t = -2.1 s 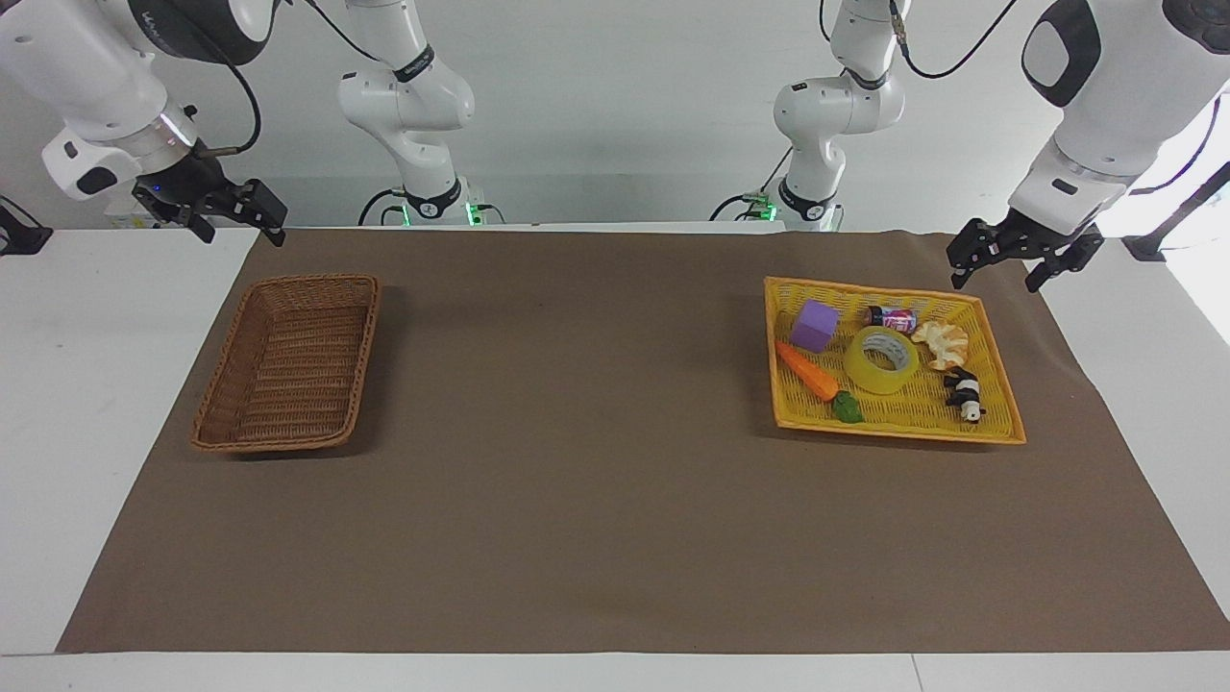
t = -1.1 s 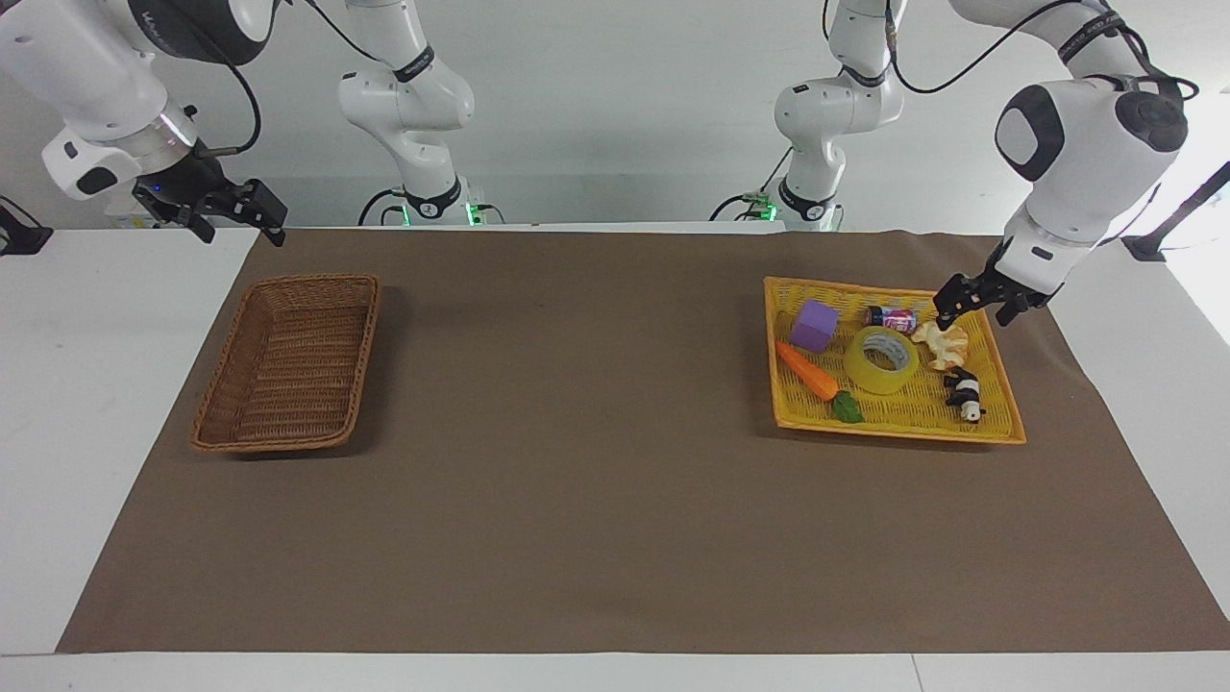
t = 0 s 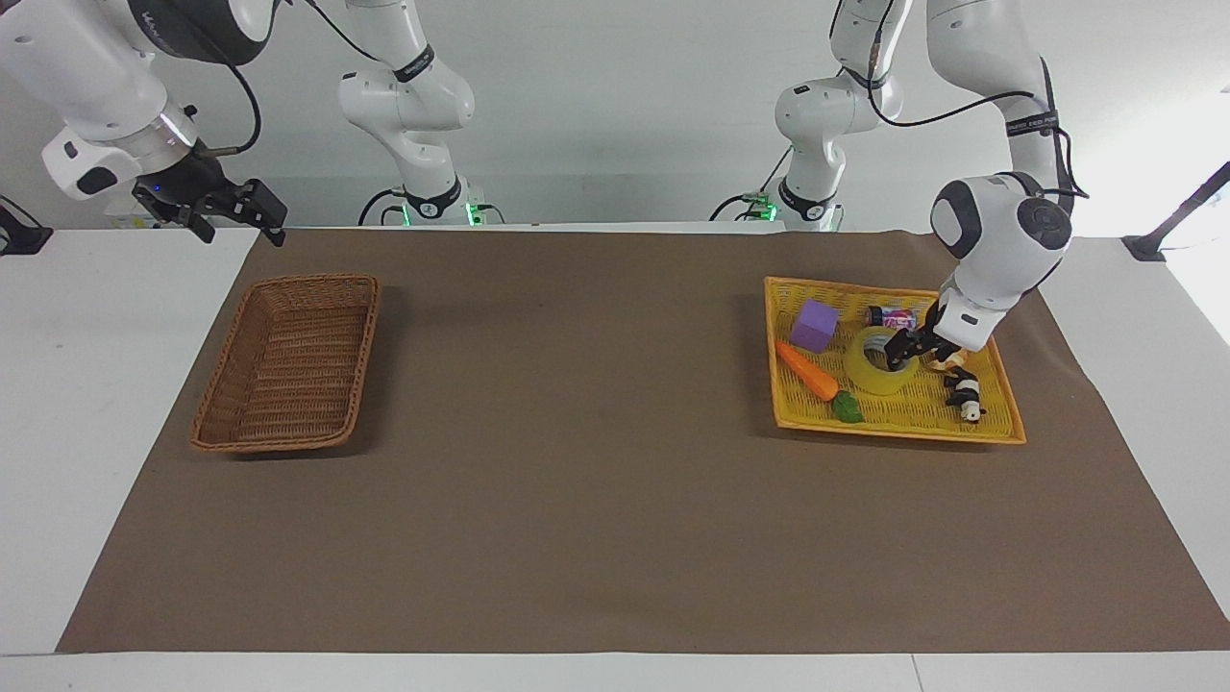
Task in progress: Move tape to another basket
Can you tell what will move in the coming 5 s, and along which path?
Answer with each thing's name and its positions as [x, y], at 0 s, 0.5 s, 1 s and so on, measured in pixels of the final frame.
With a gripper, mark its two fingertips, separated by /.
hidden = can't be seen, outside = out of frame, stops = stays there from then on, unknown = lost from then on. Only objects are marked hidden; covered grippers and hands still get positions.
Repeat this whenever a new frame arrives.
yellow tape roll: [882, 359] [882, 359] [882, 359] [881, 362] [883, 364] [790, 368] [739, 363] [727, 363] [712, 360] [690, 351] [683, 348]
robot's left gripper: [895, 368]/[939, 359] [887, 361]/[931, 353] [880, 359]/[923, 352] [894, 362]/[904, 361] [913, 371]/[924, 370] [801, 372]/[811, 372] [755, 368]/[766, 368] [748, 371]/[759, 370] [732, 368]/[744, 368] [709, 360]/[721, 360] [701, 357]/[712, 358]
robot's right gripper: [212, 237]/[278, 240] [212, 237]/[278, 240] [212, 237]/[278, 240] [212, 237]/[278, 240] [212, 237]/[278, 240] [212, 237]/[278, 240] [214, 235]/[280, 237] [280, 261]/[337, 240] [409, 293]/[447, 254] [575, 328]/[608, 285] [602, 363]/[637, 331]

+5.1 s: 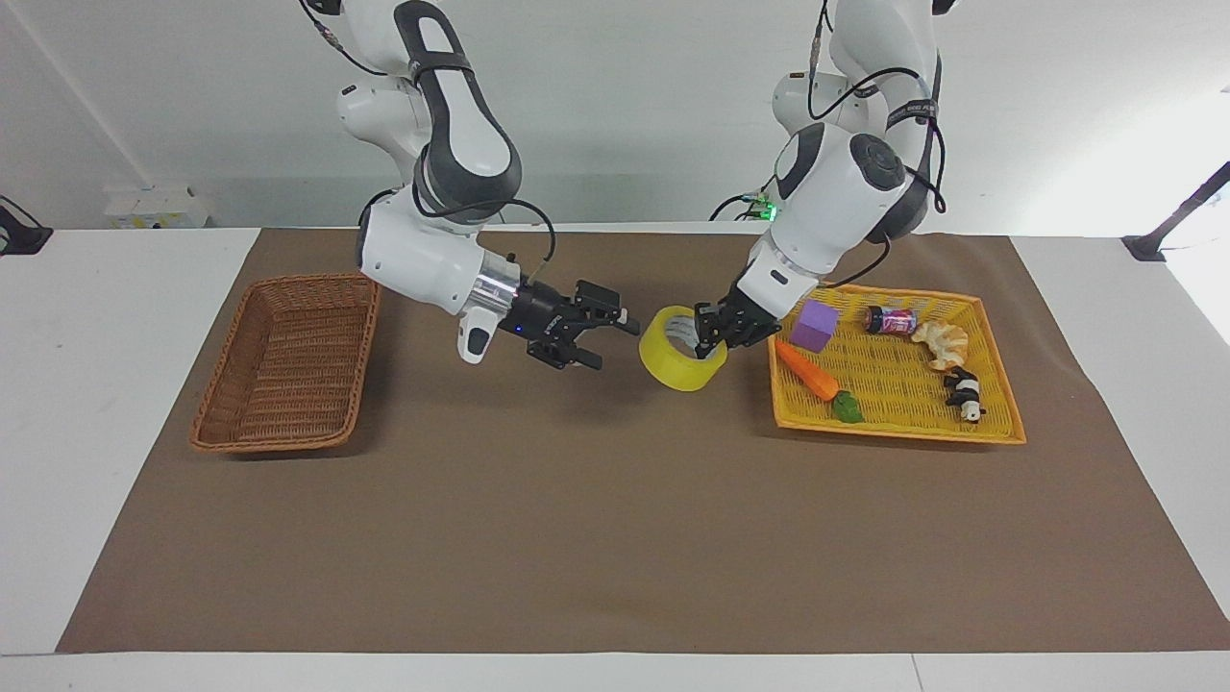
yellow tape roll: [682, 348] [682, 348] [682, 348] [683, 348] [684, 348] [684, 348] [684, 348] [684, 349] [626, 363] [478, 359] [340, 337]
robot's left gripper: [701, 357]/[712, 358] [701, 357]/[713, 358] [701, 357]/[713, 358] [701, 357]/[713, 358] [702, 357]/[714, 358] [702, 357]/[715, 358] [692, 354]/[731, 357] [737, 350]/[785, 350] [901, 334]/[951, 326] [999, 331]/[1047, 321] [1012, 323]/[1065, 311]
robot's right gripper: [603, 362]/[638, 330] [633, 348]/[669, 317] [643, 352]/[676, 321] [647, 353]/[676, 325] [653, 351]/[673, 333] [654, 351]/[673, 332] [655, 350]/[674, 331] [655, 350]/[674, 331] [617, 363]/[634, 344] [444, 366]/[454, 349] [302, 334]/[309, 317]

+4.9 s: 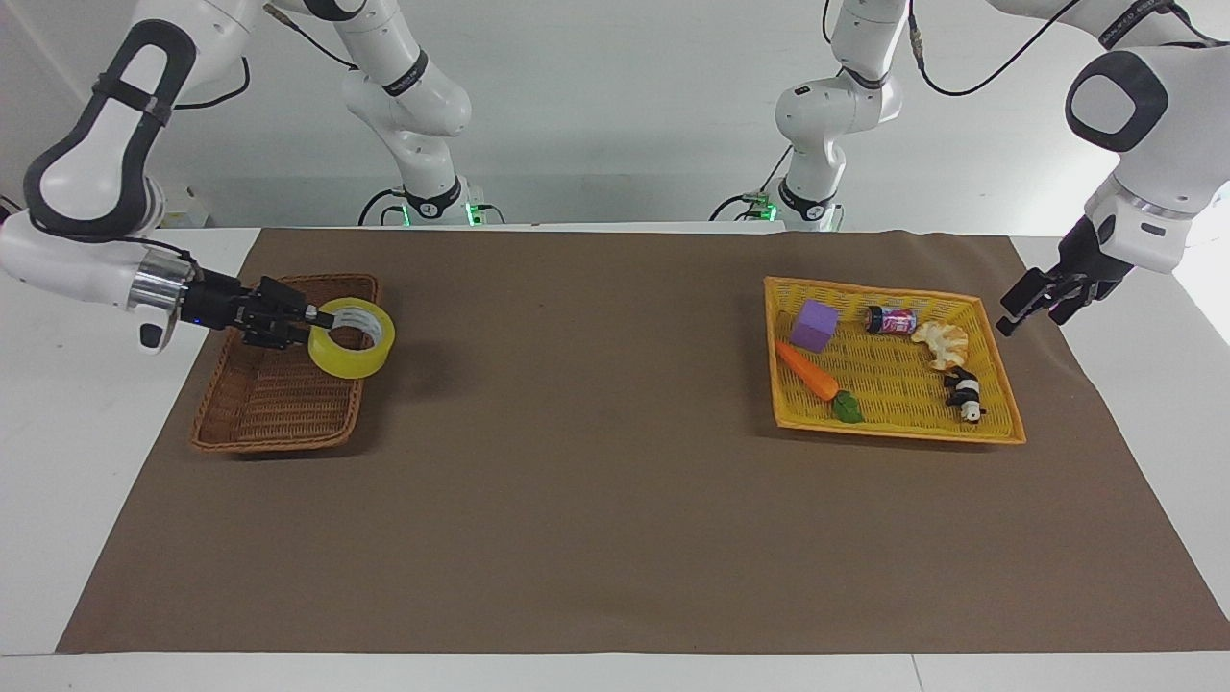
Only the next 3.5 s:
yellow tape roll: [350, 338] [315, 335] [319, 344] [315, 350] stops
robot's left gripper: [1007, 330]/[1057, 319] [1000, 303]/[1060, 292] [954, 301]/[1019, 296] stops
robot's right gripper: [325, 340]/[334, 323] [293, 339]/[298, 323] [295, 348]/[302, 332] [292, 351]/[302, 334] [249, 353]/[275, 324] [216, 310]/[275, 289] [239, 257]/[303, 255] [247, 254]/[317, 253]

